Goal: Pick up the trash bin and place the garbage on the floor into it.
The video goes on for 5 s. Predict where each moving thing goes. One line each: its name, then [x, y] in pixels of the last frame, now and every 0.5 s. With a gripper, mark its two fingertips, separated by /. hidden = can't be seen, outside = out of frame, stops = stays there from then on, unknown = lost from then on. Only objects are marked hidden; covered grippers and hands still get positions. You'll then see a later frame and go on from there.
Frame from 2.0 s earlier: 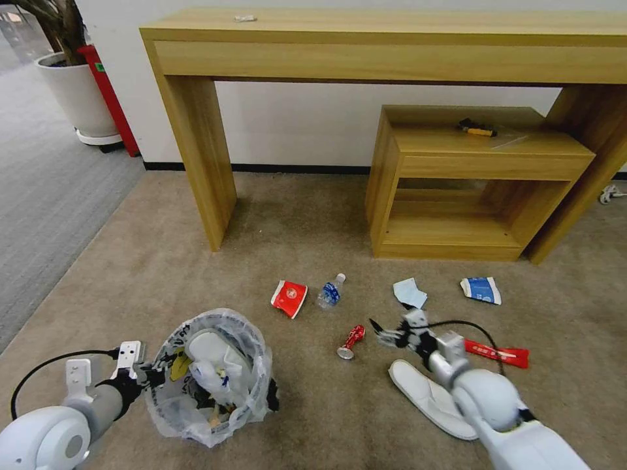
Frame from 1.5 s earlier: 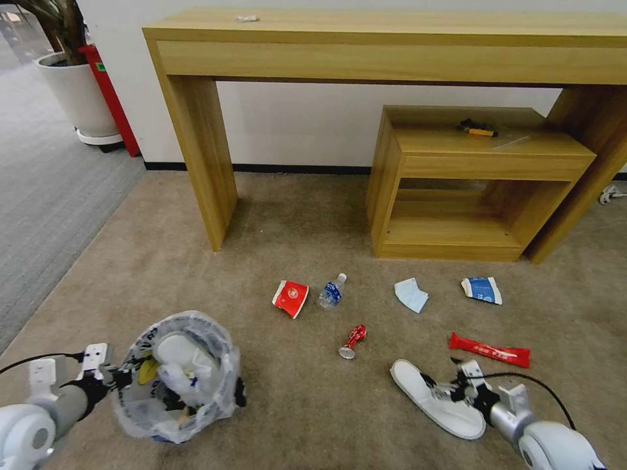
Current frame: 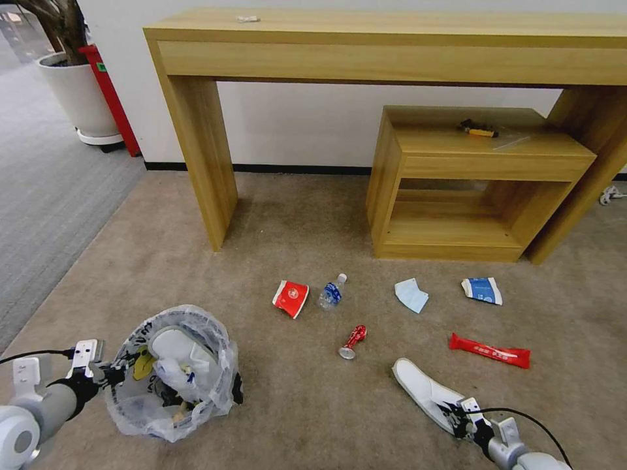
trash bin with plastic liner: [173, 373] [176, 374] [187, 369] [187, 363] [186, 357] [186, 358] [186, 360] [182, 359] [177, 360] [175, 361] [172, 361]
white slipper: [435, 399] [426, 361] [317, 261] [227, 301] [155, 331] [166, 334] [185, 360] [185, 369] [180, 369] stops
crushed red can: [353, 342] [353, 342] [353, 342] [353, 342] [353, 342] [353, 342] [353, 342] hidden [353, 342] [354, 352] [356, 365]
clear plastic bottle with blue label: [331, 292] [331, 292] [331, 292] [331, 292] [331, 292] [331, 292] [331, 292] [331, 292] [331, 292] [332, 299] [332, 310]
flattened red paper cup: [290, 298] [290, 298] [290, 298] [290, 298] [290, 298] [290, 298] [290, 298] hidden [290, 298] [290, 305] [290, 316]
long red wrapper: [490, 352] [490, 352] [490, 352] [490, 352] [490, 352] [490, 352] [490, 352] [490, 352] [490, 352] [494, 361] [500, 375]
light blue face mask: [410, 295] [410, 295] [410, 295] [410, 295] [410, 295] [410, 295] [410, 295] [410, 295] [410, 295] [413, 302] [416, 312]
robot's left gripper: [139, 356]/[139, 356] [142, 357]/[142, 357] [153, 350]/[153, 350] [154, 338]/[154, 338] [155, 337]/[155, 337] [154, 336]/[154, 336] [153, 336]/[153, 336] [149, 340]/[150, 340] [144, 342]/[144, 342] stops
robot's right gripper: [444, 406]/[440, 407] [432, 363]/[431, 363] [317, 269]/[317, 269] [169, 308]/[169, 308] [174, 336]/[169, 342] [203, 310]/[181, 335] [221, 284]/[189, 316] [241, 268]/[208, 292] [336, 272]/[303, 285] [395, 301]/[360, 309] [398, 303]/[363, 310]

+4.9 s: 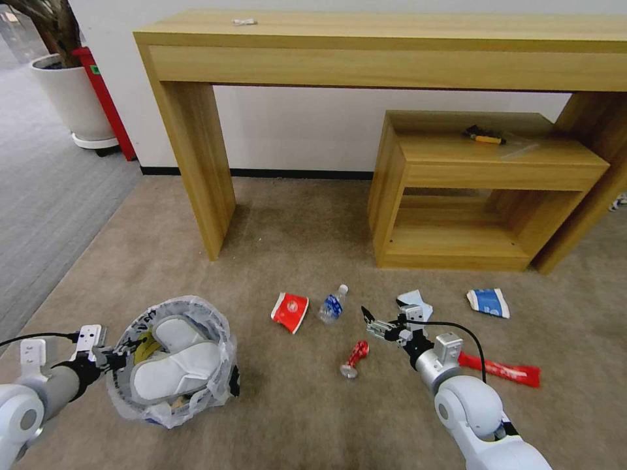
trash bin with plastic liner: [172, 361] [170, 361] [171, 361] [174, 361] [177, 361] [181, 361] [187, 356] [189, 350] [188, 346] [182, 346] [176, 346]
white slipper: [176, 371] [174, 371] [175, 371] [178, 371] [181, 371] [184, 370] [188, 366] [191, 360] [191, 357] [185, 357] [179, 358]
crushed red can: [356, 359] [356, 388] [357, 399] [357, 399] [356, 399] [356, 382] [341, 325] [248, 319] [193, 320] [195, 330] [197, 341]
clear plastic bottle with blue label: [332, 305] [333, 327] [333, 336] stops
flattened red paper cup: [290, 311] [288, 334] [287, 343] stops
long red wrapper: [498, 369] [510, 398] [514, 409] stops
light blue face mask: [414, 307] [420, 329] [422, 338] stops
robot's left gripper: [140, 343]/[140, 343] [138, 344]/[138, 344] [139, 343]/[140, 343] [143, 344]/[143, 344] [145, 343]/[145, 343] [146, 341]/[147, 341] [151, 336]/[152, 336] [155, 328]/[155, 328] [159, 324]/[159, 324] [151, 328]/[151, 328] [139, 330]/[139, 330]
robot's right gripper: [398, 301]/[363, 308] [397, 338]/[362, 342] [395, 385]/[360, 385] [380, 386]/[346, 388] [362, 391]/[345, 392] [361, 382]/[351, 382] [349, 287]/[340, 290] [213, 248]/[203, 257] [194, 297]/[179, 319] [249, 260]/[218, 288] [333, 301]/[306, 316]

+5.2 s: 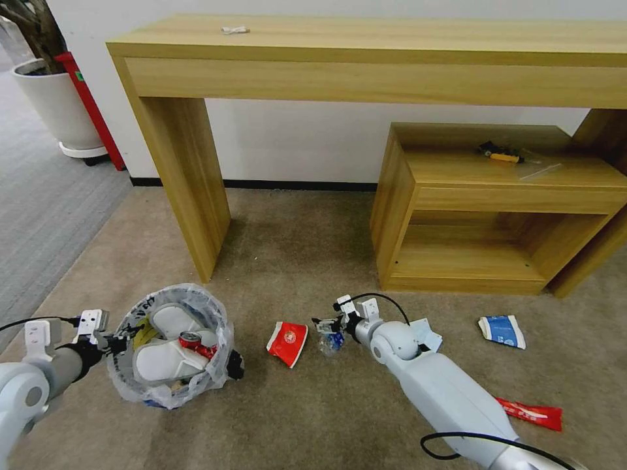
trash bin with plastic liner: [173, 346] [175, 346] [178, 346] [180, 345] [183, 344] [186, 343] [189, 342] [182, 341] [174, 340] [176, 340] [174, 334]
white slipper: [176, 358] [179, 358] [181, 358] [182, 357] [185, 356] [189, 355] [192, 354] [184, 355] [177, 355] [179, 355] [177, 351]
crushed red can: [198, 346] [201, 346] [203, 346] [205, 345] [208, 343] [211, 342] [214, 341] [206, 341] [199, 342] [201, 342] [199, 335]
clear plastic bottle with blue label: [333, 336] [333, 336] [332, 336] [333, 334] [283, 322] [233, 310] [183, 298] [179, 310] [174, 323] [176, 325] [174, 320]
robot's left gripper: [140, 329]/[140, 329] [143, 328]/[143, 328] [145, 329]/[145, 329] [147, 326]/[147, 326] [149, 327]/[149, 327] [154, 326]/[154, 326] [157, 324]/[158, 324] [154, 323]/[154, 323] [142, 323]/[142, 323] [145, 324]/[145, 324] [138, 316]/[139, 316]
robot's right gripper: [344, 311]/[316, 321] [349, 329]/[320, 330] [348, 337]/[319, 335] [340, 339]/[327, 338] [330, 298]/[327, 298] [256, 248]/[254, 250] [189, 301]/[179, 311] [205, 286]/[177, 313] [271, 275]/[240, 293] [324, 325]/[295, 331] [313, 342]/[284, 345]

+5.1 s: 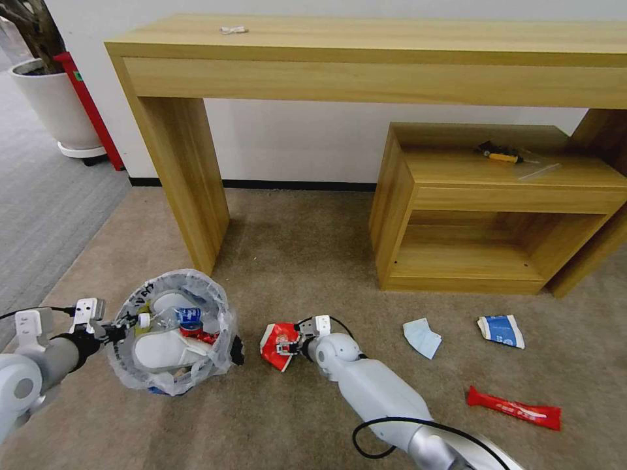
trash bin with plastic liner: [173, 332] [175, 332] [177, 333] [183, 336] [191, 339] [195, 337] [198, 335] [201, 333] [202, 332] [203, 336] [205, 341]
white slipper: [176, 350] [178, 350] [179, 350] [185, 352] [193, 355] [197, 353] [201, 350] [203, 348] [204, 348] [205, 352] [207, 357]
crushed red can: [199, 334] [200, 334] [202, 334] [208, 338] [214, 341] [218, 340] [223, 338] [224, 337] [225, 337] [228, 342] [230, 347]
clear plastic bottle with blue label: [173, 318] [175, 318] [177, 318] [183, 321] [190, 324] [194, 322] [197, 320] [199, 318] [201, 317] [205, 320] [209, 322]
flattened red paper cup: [280, 346] [279, 343] [278, 341] [284, 309] [275, 245] [246, 271] [217, 298] [207, 310] [210, 314] [215, 322] [220, 330]
light blue face mask: [422, 338] [422, 338] [422, 338] [422, 338] hidden hidden [422, 338] [422, 338] [421, 338] [413, 338] [405, 338]
robot's left gripper: [139, 317]/[140, 317] [142, 318]/[142, 318] [143, 318]/[144, 318] [149, 320]/[149, 320] [158, 323]/[158, 323] [168, 321]/[168, 321] [170, 313]/[170, 313] [172, 313]/[172, 313] [169, 312]/[169, 312] [164, 319]/[164, 319] [171, 320]/[171, 320]
robot's right gripper: [308, 342]/[279, 346] [298, 343]/[273, 346] [288, 341]/[280, 343] [290, 313]/[290, 313] [277, 243]/[277, 243] [218, 283]/[218, 283] [213, 309]/[213, 309] [216, 301]/[210, 307] [224, 276]/[200, 298] [284, 242]/[249, 260] [376, 277]/[342, 289]

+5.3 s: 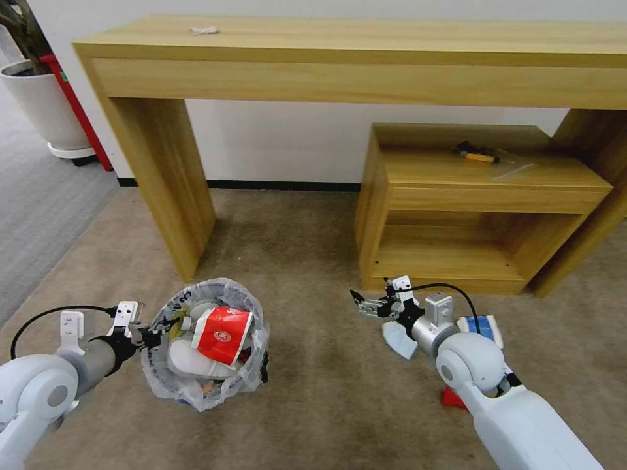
trash bin with plastic liner: [206, 344] [209, 346] [213, 348] [214, 349] [212, 348] [213, 348] [217, 348] [221, 349] [228, 348] stops
white slipper: [208, 359] [211, 361] [214, 363] [215, 364] [213, 363] [214, 362] [218, 363] [222, 363] [228, 363] stops
crushed red can: [232, 351] [236, 352] [239, 354] [241, 354] [240, 353] [240, 353] [243, 354] [246, 355] [253, 356] stops
clear plastic bottle with blue label: [212, 324] [215, 326] [218, 328] [219, 329] [217, 328] [218, 328] [222, 329] [226, 329] [234, 330] stops
flattened red paper cup: [223, 335] [226, 336] [229, 338] [230, 339] [229, 338] [230, 338] [234, 339] [237, 340] [244, 340] [249, 344] [247, 349]
long red wrapper: [488, 409] [460, 409] [433, 409] [416, 409] [416, 407] [403, 383] [373, 328] [342, 273] [267, 272] [218, 287] [225, 307]
light blue face mask: [401, 338] [377, 338] [353, 338] [339, 338] [339, 338] [339, 338] [339, 338] [339, 338] [339, 338] [339, 338] hidden
robot's left gripper: [175, 322]/[175, 322] [177, 323]/[177, 323] [180, 326]/[180, 326] [181, 328]/[181, 328] [179, 328]/[180, 328] [179, 327]/[179, 327] [179, 326]/[179, 326] [182, 324]/[182, 324] [204, 331]/[204, 331] [203, 325]/[203, 325] [203, 323]/[203, 323]
robot's right gripper: [385, 278]/[351, 290] [405, 288]/[372, 303] [440, 373]/[427, 407] [415, 380]/[401, 410] [411, 390]/[402, 410] [406, 391]/[401, 401] [401, 393]/[401, 393] [381, 325]/[380, 325] [221, 228]/[221, 229] [212, 283]/[211, 283] [221, 303]/[221, 304]

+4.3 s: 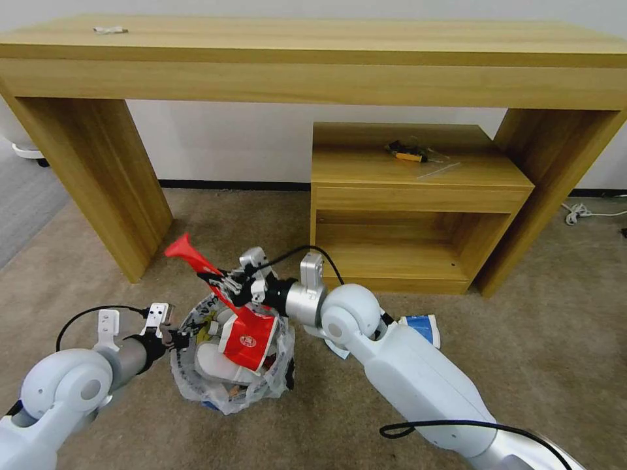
white slipper: [232, 363] [230, 364] [226, 364] [223, 365] [219, 367] [217, 369] [219, 370] [220, 367] [222, 366] [225, 366] [228, 367]
long red wrapper: [215, 279] [223, 299] [225, 318] [225, 336] [220, 347] [218, 356] [220, 356] [221, 354] [223, 353] [226, 355] [229, 356]
light blue face mask: [339, 338] hidden hidden hidden hidden [339, 338] [339, 338] [339, 338] [324, 318] [300, 282] [276, 247]
robot's left gripper: [203, 327]/[203, 327] [205, 324]/[205, 324] [204, 322]/[204, 322] [195, 325]/[195, 325] [191, 327]/[191, 327] [190, 331]/[190, 331] [193, 330]/[193, 330] [194, 326]/[194, 326] [196, 325]/[197, 325] [199, 325]/[199, 326] [202, 328]/[203, 328]
robot's right gripper: [201, 273]/[201, 273] [217, 298]/[217, 298] [229, 296]/[220, 305] [242, 267]/[214, 290] [337, 280]/[308, 288] [356, 322]/[329, 327] [348, 327]/[322, 334] [345, 330]/[325, 335] [342, 331]/[337, 332] [332, 283]/[332, 283] [274, 235]/[274, 235]

